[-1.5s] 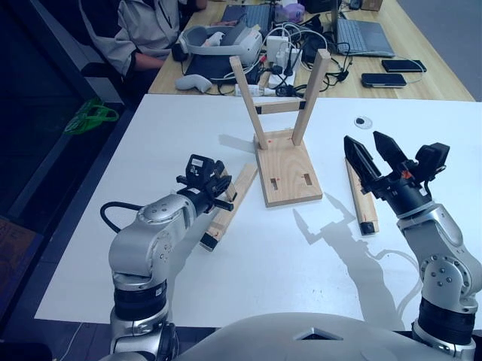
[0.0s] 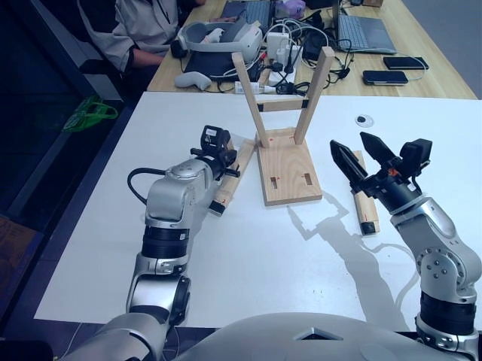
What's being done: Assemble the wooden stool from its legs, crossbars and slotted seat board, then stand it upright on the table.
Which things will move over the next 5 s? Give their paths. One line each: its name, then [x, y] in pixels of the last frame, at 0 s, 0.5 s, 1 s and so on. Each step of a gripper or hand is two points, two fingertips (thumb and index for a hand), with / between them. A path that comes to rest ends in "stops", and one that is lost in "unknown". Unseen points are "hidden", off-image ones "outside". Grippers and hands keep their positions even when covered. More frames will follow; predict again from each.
wooden leg with crossbar: [231, 171] [231, 171] [231, 171] [231, 171] [231, 171] [232, 171] [233, 171] [233, 171] [236, 171] [239, 172] [244, 173]
left gripper: [224, 138]/[236, 153] [222, 127]/[237, 135] [220, 114]/[238, 115] [219, 102]/[239, 100] [218, 90]/[240, 87] [182, 105]/[204, 103] [207, 119]/[229, 117] [214, 115]/[236, 114] [225, 126]/[250, 130] [234, 136]/[261, 143] [236, 140]/[257, 146]
right gripper: [331, 141]/[361, 132] [329, 139]/[359, 131] [327, 138]/[357, 130] [326, 138]/[356, 130] [325, 138]/[355, 130] [352, 135]/[382, 134] [394, 138]/[424, 151] [387, 137]/[416, 150] [386, 137]/[413, 150] [383, 136]/[411, 149] [380, 135]/[407, 147]

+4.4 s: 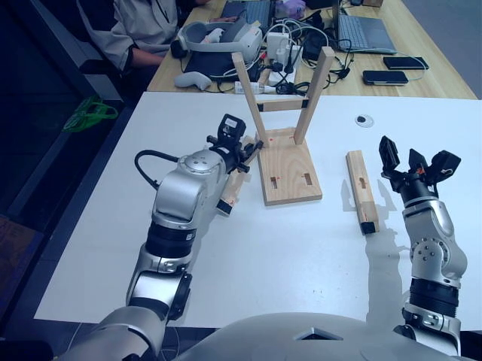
wooden leg with crossbar: [238, 171] [243, 173] [247, 174] [240, 172] [225, 167] [208, 152] [209, 107] [297, 118] [310, 140] [313, 142] [289, 142]
left gripper: [234, 135]/[262, 143] [235, 139]/[258, 145] [237, 143]/[253, 148] [229, 143]/[244, 147] [216, 140]/[231, 144] [202, 123]/[218, 127] [214, 63]/[228, 71] [317, 70]/[329, 84] [330, 103]/[343, 118] [323, 114]/[334, 127] [289, 116]/[299, 125]
right gripper: [384, 136]/[411, 149] [380, 136]/[408, 148] [377, 135]/[404, 146] [374, 135]/[403, 145] [373, 135]/[402, 144] [373, 132]/[404, 142] [375, 113]/[401, 122] [353, 76]/[366, 82] [333, 78]/[353, 92] [322, 84]/[347, 95] [314, 95]/[340, 99]

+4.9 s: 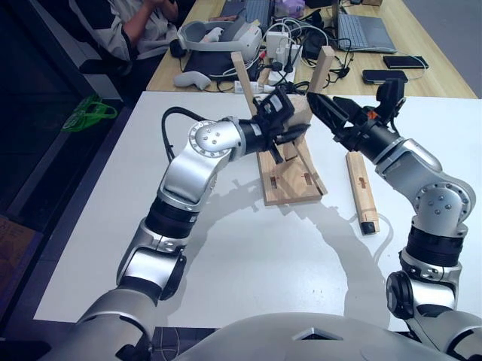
wooden stool seat with two legs: [286, 141] [286, 141] [286, 141] [286, 141] [280, 141] [277, 141] [277, 141] [275, 141] [271, 141] [269, 142] [267, 142]
wooden leg with crossbar: [297, 141] [254, 146] [231, 137] [226, 130] [225, 122] [222, 117] [230, 139] [230, 148] [222, 150] [226, 149] [233, 150]
left gripper: [300, 114]/[310, 125] [242, 121]/[255, 128] [210, 112]/[225, 117] [203, 105]/[218, 109] [201, 96]/[217, 99] [196, 92]/[212, 95] [201, 119]/[217, 120] [201, 130]/[216, 133] [190, 133]/[207, 135] [197, 129]/[213, 131] [208, 129]/[224, 132]
right gripper: [307, 93]/[333, 97] [339, 103]/[367, 109] [341, 162]/[367, 153] [313, 187]/[340, 177] [286, 185]/[302, 181] [285, 179]/[299, 177] [328, 158]/[354, 159] [334, 158]/[361, 159] [334, 158]/[361, 159] stops
human hand on the left: outside outside outside outside outside outside outside [190, 2]/[198, 5] [197, 11]/[204, 15] [205, 14]/[213, 19] [211, 13]/[220, 18]

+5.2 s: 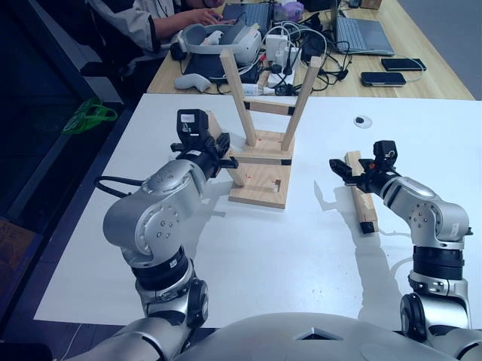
wooden leg with crossbar: [234, 152] [230, 147] [230, 144] stops
slotted wooden leg: [363, 193] [363, 193] [363, 193] [363, 193] [363, 193] [361, 191] [356, 174] [357, 121] [327, 88] [321, 92] [321, 89]
left gripper: [211, 132]/[227, 134] [207, 126]/[224, 128] [206, 129]/[233, 132] [180, 74]/[216, 74] [154, 19]/[199, 17] [207, 23]/[245, 20] [278, 31]/[310, 34] [285, 37]/[315, 42] [307, 40]/[336, 55] [305, 36]/[322, 43] [312, 22]/[329, 26]
right gripper: [330, 160]/[359, 159] [328, 160]/[357, 159] [328, 161]/[357, 159] [340, 174]/[371, 173] [352, 188]/[384, 187] [346, 195]/[371, 191] [349, 178]/[368, 175] [349, 131]/[370, 128] [320, 108]/[343, 99] [316, 116]/[339, 105] [312, 120]/[334, 109]
human hand on the left: [212, 13]/[221, 17] outside [219, 1]/[228, 2] stops

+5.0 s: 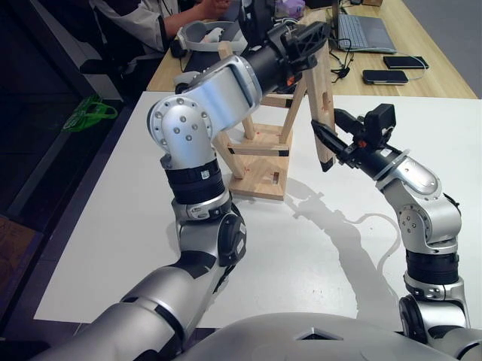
slotted wooden leg: [321, 89] [323, 93] [326, 97] [343, 106] [350, 129] [357, 141] [362, 150] [362, 135] [367, 111] [346, 126] [335, 134]
left gripper: [312, 22]/[329, 26] [315, 24]/[333, 28] [319, 26]/[336, 30] [348, 34]/[368, 42] [365, 61]/[385, 74] [378, 74]/[398, 89] [384, 83]/[404, 98] [320, 53]/[344, 62] [220, 10]/[251, 11] [162, 56]/[196, 44] [169, 138]/[201, 140]
right gripper: [312, 120]/[334, 109] [303, 130]/[331, 111] [293, 140]/[328, 113] [313, 123]/[342, 96] [338, 124]/[361, 95] [346, 129]/[367, 109] [349, 136]/[370, 117] [355, 113]/[373, 102] [369, 84]/[383, 81] [355, 98]/[367, 100] [348, 111]/[362, 113]

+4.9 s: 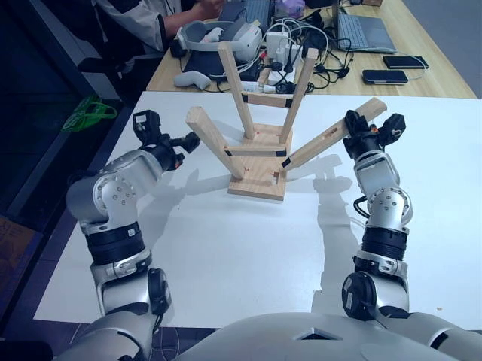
wooden stool seat with two legs: [263, 135] [263, 135] [263, 135] [263, 135] [265, 134] [270, 133] [275, 132] stops
wooden leg with crossbar: [227, 144] [227, 144] [228, 142] [231, 140] [238, 144] [253, 145] [272, 148] [277, 148] [278, 148] [279, 148] [283, 149]
slotted wooden leg: [334, 134] [336, 133] [336, 131] [337, 127] [343, 122] [349, 125] [348, 128] [348, 135] [343, 127] [338, 119] [342, 124]
left gripper: [166, 135]/[200, 136] [190, 158]/[213, 167] [204, 166]/[223, 178] [213, 168]/[231, 181] [219, 170]/[235, 183] [230, 164]/[247, 180] [244, 154]/[262, 171] [242, 128]/[261, 139] [235, 111]/[263, 114] [230, 94]/[264, 90] [229, 92]/[262, 88]
right gripper: [348, 111]/[361, 114] [349, 110]/[363, 112] [350, 107]/[364, 109] [350, 102]/[365, 105] [354, 97]/[368, 100] [360, 97]/[372, 101] [360, 100]/[373, 103] [357, 108]/[370, 111] [347, 100]/[362, 103] [337, 93]/[355, 96] [341, 102]/[359, 106]

